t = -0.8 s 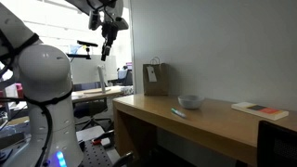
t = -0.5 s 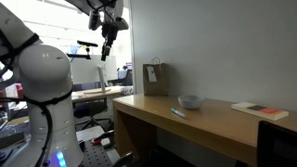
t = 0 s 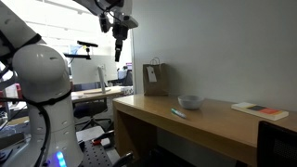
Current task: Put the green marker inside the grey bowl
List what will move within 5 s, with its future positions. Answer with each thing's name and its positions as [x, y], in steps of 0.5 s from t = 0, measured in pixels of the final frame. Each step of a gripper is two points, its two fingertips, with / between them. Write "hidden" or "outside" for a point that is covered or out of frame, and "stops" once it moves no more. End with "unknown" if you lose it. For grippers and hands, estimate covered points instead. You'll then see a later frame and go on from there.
green marker: [179, 113] [179, 113] [179, 113] [179, 113] [179, 113] [179, 113] [179, 113] [177, 109] [176, 97] [179, 89] [186, 91]
gripper: [118, 58]/[117, 61] [145, 78]/[147, 76] [165, 94]/[170, 89] [171, 104]/[179, 99] [174, 111]/[184, 107] [177, 113]/[186, 110] [178, 116]/[184, 114] [180, 114]/[182, 113] [177, 97]/[179, 97] [182, 90]/[184, 89] [190, 93]/[191, 93]

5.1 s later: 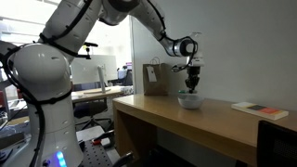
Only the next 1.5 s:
gripper: [191, 93]/[192, 93] [191, 92]/[195, 89] [181, 85]/[186, 82] [173, 78]/[177, 76]

